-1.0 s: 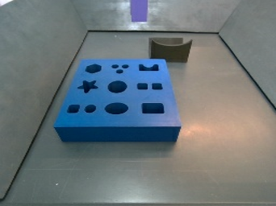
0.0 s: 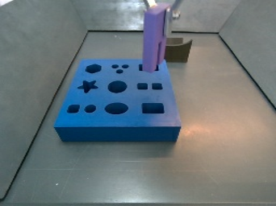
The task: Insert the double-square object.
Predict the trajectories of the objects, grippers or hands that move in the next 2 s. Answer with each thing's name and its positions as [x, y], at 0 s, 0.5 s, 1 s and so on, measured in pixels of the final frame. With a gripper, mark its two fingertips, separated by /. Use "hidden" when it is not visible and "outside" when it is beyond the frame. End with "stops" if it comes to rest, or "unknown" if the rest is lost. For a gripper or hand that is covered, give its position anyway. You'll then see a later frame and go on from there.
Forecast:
purple double-square peg: [155, 37] [154, 52] [150, 61] [150, 64] [153, 74]
robot gripper: [168, 35]/[154, 32] [166, 52]/[154, 46] [161, 62]/[154, 55] [160, 66]/[156, 58] [162, 76]/[159, 68]

